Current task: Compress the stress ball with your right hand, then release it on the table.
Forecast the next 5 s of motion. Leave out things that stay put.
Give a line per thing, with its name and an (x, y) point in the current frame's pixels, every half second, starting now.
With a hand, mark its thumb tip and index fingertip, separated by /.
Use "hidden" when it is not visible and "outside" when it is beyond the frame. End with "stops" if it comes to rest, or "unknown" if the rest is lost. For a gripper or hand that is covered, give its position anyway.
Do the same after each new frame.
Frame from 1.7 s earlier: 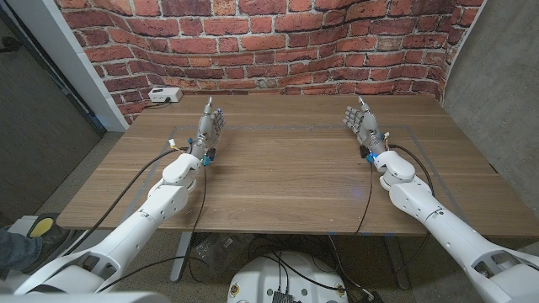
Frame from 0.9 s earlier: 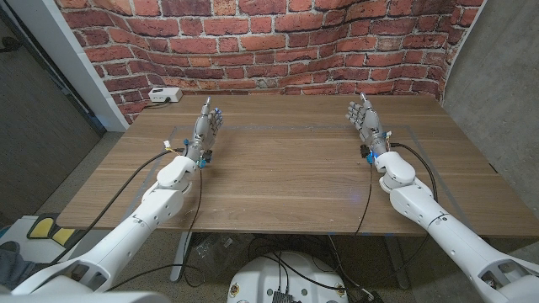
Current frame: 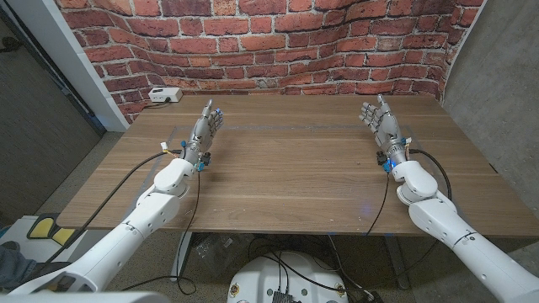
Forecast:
left robot hand: (211, 100)/(219, 110) (213, 101)/(222, 111) (216, 103)/(225, 111) (220, 104)/(228, 112) (223, 104)/(230, 113) (227, 103)/(233, 111) (232, 102)/(237, 109) (236, 101)/(241, 109) (238, 101)/(243, 109) stops
right robot hand: (380, 95)/(365, 104) (390, 99)/(373, 107) (400, 104)/(382, 111) (410, 111)/(391, 118) (420, 119)/(400, 125) (429, 127)/(407, 132) (439, 132)/(415, 138) (449, 139)/(424, 144) (456, 145)/(430, 149) (458, 150)/(432, 153) (450, 152)/(431, 154)

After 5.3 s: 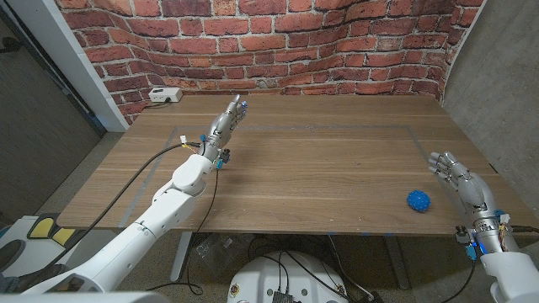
right robot hand: (446, 153)/(432, 154) (436, 157)/(435, 156) (431, 161)/(436, 156) (424, 165)/(434, 156) (417, 169)/(431, 157) (411, 172)/(428, 159) (407, 176)/(426, 163) (406, 184)/(427, 169) (406, 190)/(427, 175) (406, 195)/(425, 179) (407, 199)/(424, 183)

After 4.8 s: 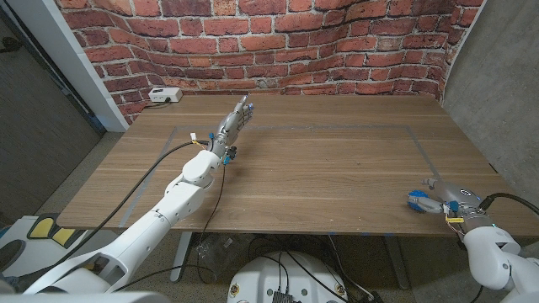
blue spiky stress ball: (419, 200) (419, 200) (420, 199) (421, 198) (423, 197) (423, 187) (421, 175) (416, 163) (414, 160) stops
right robot hand: (407, 197)/(424, 181) (408, 203)/(423, 186) (410, 203)/(424, 186) (411, 203)/(426, 187) (413, 203)/(427, 187) (414, 193)/(427, 175) (412, 182)/(423, 163) (407, 170)/(416, 151) (406, 168)/(414, 147) (403, 164)/(413, 149) (402, 162)/(413, 149)

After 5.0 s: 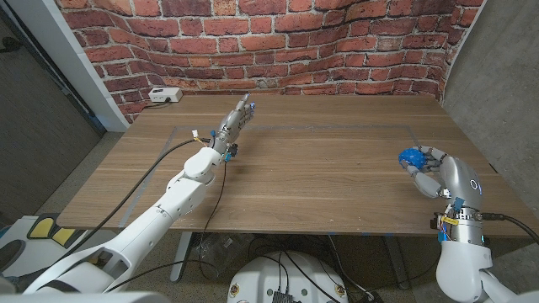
blue spiky stress ball: (413, 159) (414, 159) (414, 159) (414, 158) (415, 158) (417, 159) (419, 163) (421, 169) (422, 176) (422, 182) (422, 189)
right robot hand: (402, 162)/(413, 149) (403, 162)/(414, 148) (406, 164)/(414, 147) (408, 166)/(415, 146) (408, 166)/(416, 146) (409, 167)/(418, 147) (410, 172)/(421, 151) (412, 177)/(422, 158) (414, 183)/(423, 165) (414, 189)/(424, 171) (414, 195)/(425, 179)

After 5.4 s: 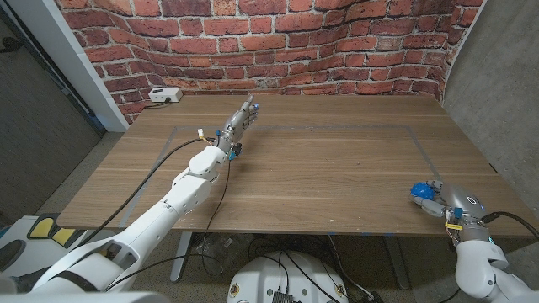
right robot hand: (414, 199)/(426, 183) (413, 201)/(428, 186) (411, 202)/(429, 185) (410, 201)/(430, 183) (409, 200)/(431, 181) (408, 197)/(431, 178) (406, 186)/(429, 168) (402, 169)/(421, 155) (394, 154)/(410, 140) (385, 140)/(398, 129) (378, 127)/(386, 120)

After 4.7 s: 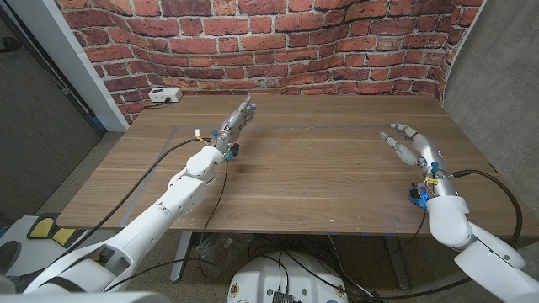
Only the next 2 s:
left robot hand: (249, 96)/(254, 105) (242, 97)/(248, 105) (237, 98)/(244, 106) (234, 98)/(241, 106) (230, 99)/(238, 107)
right robot hand: (382, 134)/(392, 125) (375, 123)/(381, 117) (370, 114)/(372, 111) (368, 108)/(364, 109) (367, 105)/(358, 109)

